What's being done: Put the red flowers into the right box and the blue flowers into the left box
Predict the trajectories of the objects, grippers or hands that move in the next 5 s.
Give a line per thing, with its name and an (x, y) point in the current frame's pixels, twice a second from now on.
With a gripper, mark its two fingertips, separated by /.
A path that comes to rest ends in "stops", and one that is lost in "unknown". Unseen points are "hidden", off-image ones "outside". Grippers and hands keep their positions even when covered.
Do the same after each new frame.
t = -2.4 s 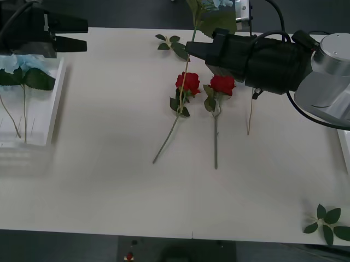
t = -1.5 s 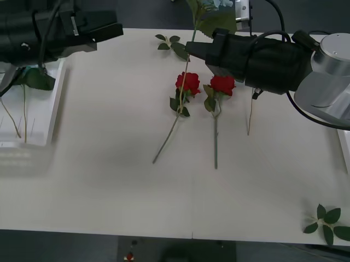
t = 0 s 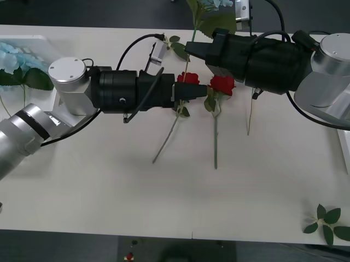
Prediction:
blue flower: (203, 26) (203, 26) (194, 26) (193, 21) (151, 13) (59, 8) (9, 9) (2, 21) hidden hidden hidden
robot's left gripper: (205, 90)/(197, 94) (216, 88)/(212, 89) (214, 89)/(214, 89) (213, 88)/(213, 88) (174, 62)/(174, 62) (92, 17)/(92, 17) (19, 53)/(19, 53) outside outside outside (14, 118)/(5, 117)
robot's right gripper: (186, 46)/(187, 46) (186, 46)/(187, 46) (185, 44)/(188, 47) (179, 37)/(192, 53) (192, 30)/(202, 48) (239, 27)/(245, 43) (235, 32)/(242, 48) (228, 25)/(233, 44) (232, 31)/(240, 44) (223, 43)/(235, 49) (224, 36)/(235, 44)

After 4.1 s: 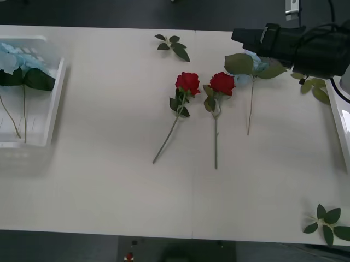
robot's left gripper: outside (0, 120)/outside (17, 118)/(3, 117) (15, 121)/outside outside (36, 32)/(52, 39) (131, 96)/(119, 93) (177, 106)/(157, 99) (183, 92)/(159, 94) (175, 99)/(152, 105) (183, 100)/(159, 102)
robot's right gripper: (234, 33)/(243, 43) (221, 41)/(233, 48) (224, 36)/(235, 44) (231, 41)/(242, 48) (230, 46)/(243, 52) (242, 40)/(258, 48) (257, 64)/(278, 64) (256, 59)/(280, 61) (255, 78)/(280, 81) (254, 96)/(280, 97) (246, 96)/(271, 100)

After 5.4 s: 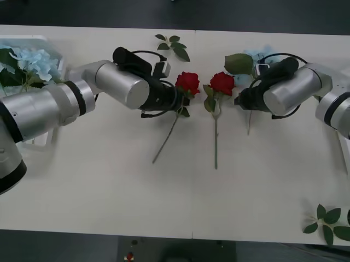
blue flower: (254, 78) (254, 78) (257, 56) (278, 38) (291, 73) (292, 104) (293, 119) stops
red rose: (180, 106) (180, 106) (180, 106) (178, 106) (170, 106) (159, 103) (131, 78) (106, 48) (132, 43) (158, 37) (183, 34)
robot's left gripper: (188, 103)/(163, 103) (185, 112)/(161, 109) (190, 112)/(166, 105) (184, 110)/(180, 109) (181, 110)/(181, 109) (161, 106)/(161, 106) (136, 81)/(135, 81) (108, 53)/(108, 53) (113, 10)/(113, 10) (152, 15)/(152, 16) (188, 21)/(188, 22)
robot's right gripper: (237, 102)/(262, 103) (246, 97)/(251, 97) (254, 76)/(254, 76) (275, 61)/(275, 61) (318, 93)/(318, 93) (296, 118)/(301, 119) (281, 112)/(302, 119) (304, 60)/(315, 80) (272, 80)/(276, 104) (240, 76)/(243, 101) (197, 64)/(201, 89)

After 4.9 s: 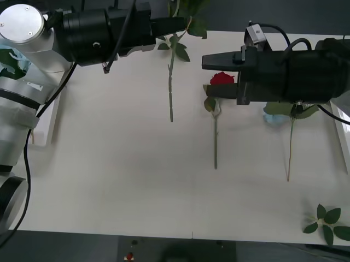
red rose: (179, 33) (196, 38) (210, 43) (224, 43) (249, 45) hidden hidden hidden hidden hidden (348, 102)
robot's left gripper: (182, 21)/(182, 21) (212, 36)/(212, 37) (214, 38)/(213, 38) (218, 34)/(210, 39) (223, 30)/(208, 40) (198, 15)/(188, 30) (110, 13)/(103, 27) (59, 47)/(43, 50) (87, 78)/(76, 79) (116, 115)/(108, 110) (107, 158)/(95, 135)
robot's right gripper: (203, 62)/(206, 88) (178, 69)/(189, 87) (182, 78)/(188, 85) (190, 82)/(191, 82) (244, 80)/(244, 80) (343, 60)/(343, 60) outside outside outside outside outside

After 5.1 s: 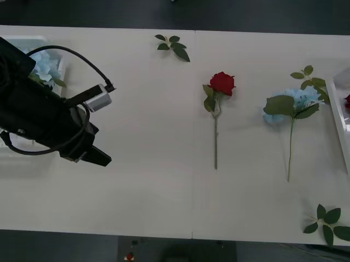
blue flower: (293, 119) (293, 119) (293, 119) (293, 119) (293, 119) (283, 111) (294, 68) (263, 32) (200, 17) (185, 15) (188, 19)
robot's left gripper: (107, 160)/(96, 134) (108, 157)/(121, 119) (106, 176)/(123, 137) (113, 176)/(128, 137) (112, 184)/(128, 144) stops
robot's right gripper: outside outside (326, 124)/outside (284, 134)/(311, 131) (271, 144)/(291, 144) (280, 138)/(281, 138) (317, 88)/(317, 88) (258, 70)/(258, 70) (172, 49)/(172, 49) (167, 38)/(167, 38) (178, 57)/(178, 57)

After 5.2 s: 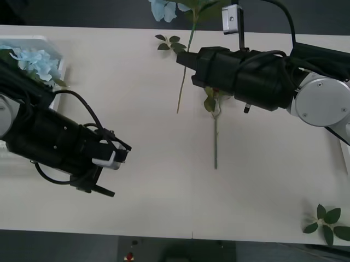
blue flower: (191, 21) (189, 21) (178, 21) (178, 22) (178, 23) (177, 24) (177, 25) (177, 26) (176, 24) (157, 13) (141, 15)
robot's left gripper: (113, 193)/(128, 154) (129, 152)/(134, 114) (152, 128)/(142, 111) (170, 107)/(161, 98) (177, 109)/(169, 100) (182, 111)/(181, 110) (183, 110)/(183, 110) (183, 110)/(183, 110) (183, 110)/(183, 110) (156, 90)/(156, 90) (85, 72)/(85, 72)
robot's right gripper: (179, 54)/(179, 54) (176, 55)/(176, 55) (161, 56)/(161, 56) (160, 58)/(161, 58) (161, 58)/(161, 58) (161, 58)/(161, 58) (160, 58)/(161, 58) (150, 57)/(171, 59) (194, 53)/(215, 55) (287, 74)/(303, 76) (255, 117)/(284, 125)

